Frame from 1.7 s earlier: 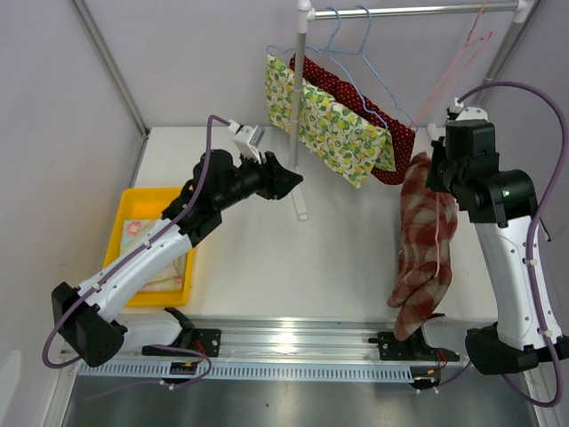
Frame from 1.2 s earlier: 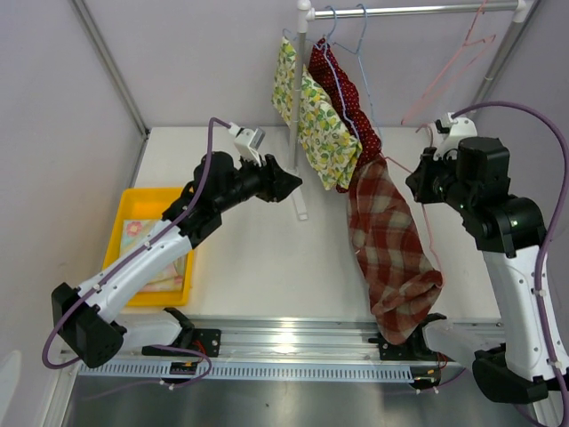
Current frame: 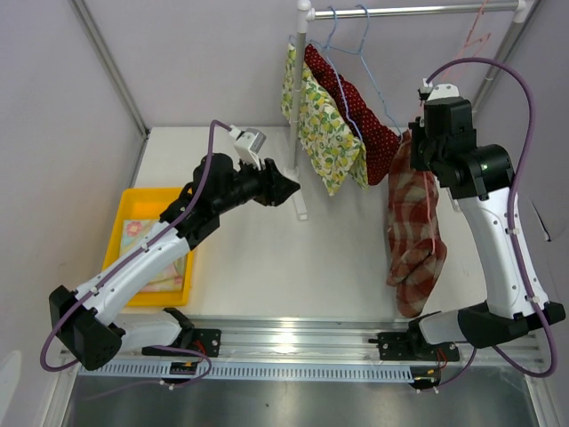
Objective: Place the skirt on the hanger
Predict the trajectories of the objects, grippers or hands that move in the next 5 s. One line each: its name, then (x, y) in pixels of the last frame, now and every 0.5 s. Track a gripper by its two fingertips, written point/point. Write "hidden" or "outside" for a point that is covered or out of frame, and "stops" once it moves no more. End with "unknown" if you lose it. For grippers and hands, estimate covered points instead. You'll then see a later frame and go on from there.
red plaid skirt: (415, 226) (393, 212) (393, 182) (395, 137) (395, 116) (388, 105) (384, 108) (383, 115) (386, 122) stops
pink wire hanger: (425, 161) (408, 151) (407, 124) (416, 83) (413, 69) (403, 64) (399, 65) (397, 70) stops
pink wire hanger: (460, 65) (462, 66) (466, 67) (471, 67) (470, 65) (471, 66) (470, 66) (468, 66) (466, 66) stops
robot's left gripper: (288, 180)/(299, 184) (287, 182)/(298, 186) (285, 184)/(297, 189) (284, 184)/(295, 190) (285, 186)/(296, 191) (286, 186)/(297, 192) (286, 187)/(297, 193) (283, 187)/(296, 194) (275, 186)/(289, 194) (260, 186)/(275, 194) (217, 198)/(240, 196)
robot's right gripper: (419, 153)/(420, 153) (389, 139)/(389, 139) (402, 109)/(403, 109) (414, 77)/(414, 77) (411, 58)/(411, 58) (398, 49)/(398, 49) (394, 44)/(394, 44) (386, 52)/(397, 53) (392, 60)/(427, 69) (412, 129)/(446, 141) (352, 213)/(381, 215)

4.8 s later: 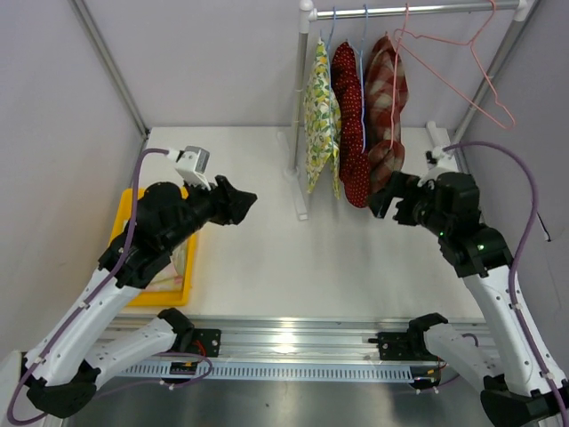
pastel floral skirt: (153, 255) (153, 255) (153, 255) (153, 254) (162, 232) (199, 204) (230, 214) (252, 220) (265, 224) (269, 222) (266, 219)
robot's left gripper: (237, 190)/(255, 194) (166, 240)/(186, 226) (156, 240)/(172, 227) (164, 232)/(164, 232) (168, 182)/(168, 182) (220, 150)/(220, 150) (271, 172)/(271, 172) (289, 183)/(289, 183) (283, 178)/(283, 178) (269, 169)/(269, 169) (270, 168)/(270, 168)
robot's right gripper: (368, 198)/(397, 203) (322, 242)/(349, 239) (316, 244)/(342, 239) (317, 243)/(343, 239) (316, 242)/(342, 238) (313, 232)/(340, 229) (309, 231)/(336, 228) (298, 249)/(321, 238) (303, 246)/(309, 243) (321, 240)/(322, 240) (312, 251)/(323, 245)

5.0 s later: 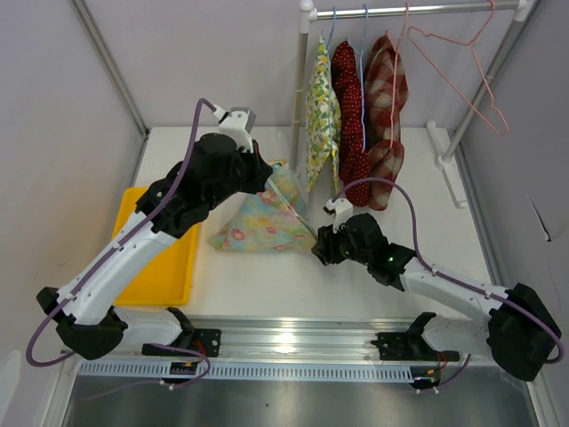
pastel floral skirt: (266, 219) (270, 212) (301, 184) (303, 212) (301, 240) (298, 262) (298, 267) stops
robot's left gripper: (270, 168)/(270, 168) (257, 158)/(257, 158) (256, 133)/(256, 133) (252, 184)/(252, 184) (242, 242)/(242, 242) (235, 243)/(247, 237) (240, 228)/(252, 225) (249, 223)/(260, 222) stops
robot's right gripper: (312, 250)/(323, 244) (323, 244)/(323, 244) (363, 164)/(363, 164) (357, 217)/(357, 217) (347, 283)/(349, 283) (348, 271)/(373, 275) (419, 138)/(446, 149) (453, 71)/(472, 83) (446, 37)/(476, 37) (457, 37)/(488, 39) (457, 41)/(485, 43)

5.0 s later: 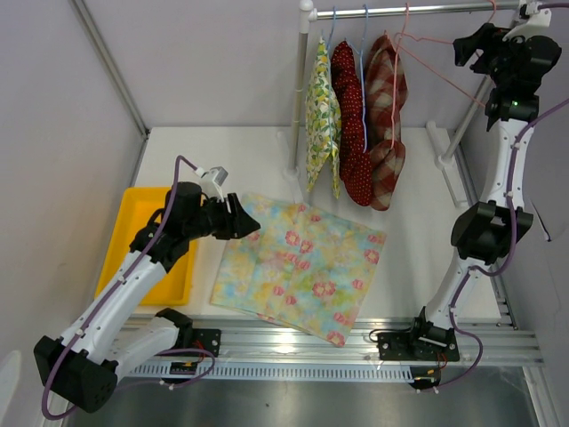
pink wire hanger: (463, 65) (463, 65) (461, 65) (462, 60) (463, 76) (477, 129) (422, 179) (340, 240) (294, 283) (280, 307) (274, 310)
robot's left gripper: (248, 225)/(259, 225) (247, 225)/(259, 225) (247, 225)/(259, 225) (247, 224)/(258, 224) (247, 224)/(258, 224) (246, 222)/(257, 223) (242, 213)/(254, 215) (231, 212)/(243, 215) (238, 260)/(249, 258) (230, 273)/(241, 270) (222, 293)/(233, 288)
robot's right gripper: (456, 42)/(483, 44) (449, 44)/(465, 45) (458, 41)/(463, 41) (465, 34)/(466, 34) (469, 46)/(470, 46) (489, 100)/(490, 100) (409, 141)/(410, 141) (294, 229)/(294, 228) (280, 259)/(281, 258) (260, 286)/(260, 286) (255, 286)/(255, 286)

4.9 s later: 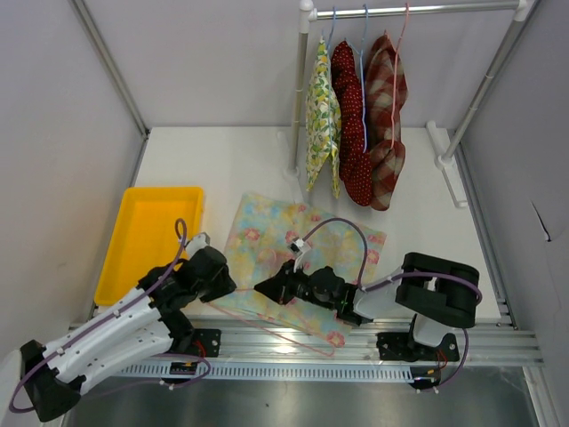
pastel floral skirt: (298, 267) (298, 267) (298, 267) (298, 267) (300, 265) (302, 263) (304, 258) stops
pink wire hanger: (274, 310) (274, 310) (277, 308) (283, 302) (288, 300) (295, 293) (303, 286) (303, 279) (302, 278) (304, 275) (310, 268)
robot's left gripper: (222, 290)/(234, 285) (221, 295)/(234, 288) (221, 295)/(236, 287) (224, 294)/(239, 287) (234, 298)/(239, 296) (232, 292)/(232, 292) (219, 280)/(219, 280) (231, 270)/(242, 265) (282, 285)/(295, 286) (290, 304)/(290, 304) (273, 303)/(273, 303)
robot's right gripper: (255, 285)/(256, 285) (257, 286)/(258, 286) (264, 282)/(264, 282) (273, 276)/(273, 276) (279, 275)/(279, 274) (287, 269)/(287, 269) (301, 264)/(302, 264) (302, 256)/(303, 256) (301, 256)/(302, 256) (305, 252)/(305, 252) (311, 246)/(311, 246)

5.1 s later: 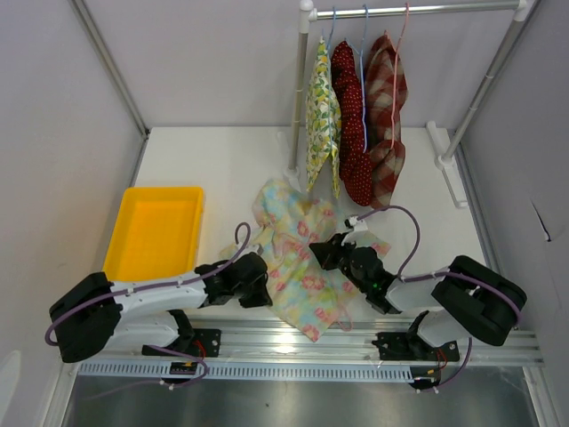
pastel floral skirt: (302, 259) (296, 264) (290, 265) (288, 262) (287, 260) (288, 261) (288, 262) (304, 254) (342, 254) (379, 271) (401, 262)
pink wire hanger: (312, 266) (314, 249) (318, 251) (311, 245) (308, 244) (310, 245) (312, 242) (325, 233) (359, 233) (405, 243) (431, 235)
robot's left gripper: (271, 302)/(271, 302) (264, 307)/(264, 307) (252, 300)/(252, 300) (249, 290)/(249, 290) (243, 283)/(243, 283) (238, 268)/(238, 268) (235, 263)/(235, 263) (235, 227)/(236, 227) (237, 212)/(238, 211) (242, 214)/(244, 214) (245, 216)/(246, 216)
robot's right gripper: (313, 244)/(313, 244) (306, 226)/(307, 226) (305, 234)/(306, 233) (292, 226)/(293, 226) (288, 231)/(289, 231) (292, 232)/(293, 231) (295, 231)/(296, 230) (302, 223)/(302, 223) (346, 204)/(347, 204) (390, 214)/(391, 214) (432, 199)/(433, 199)

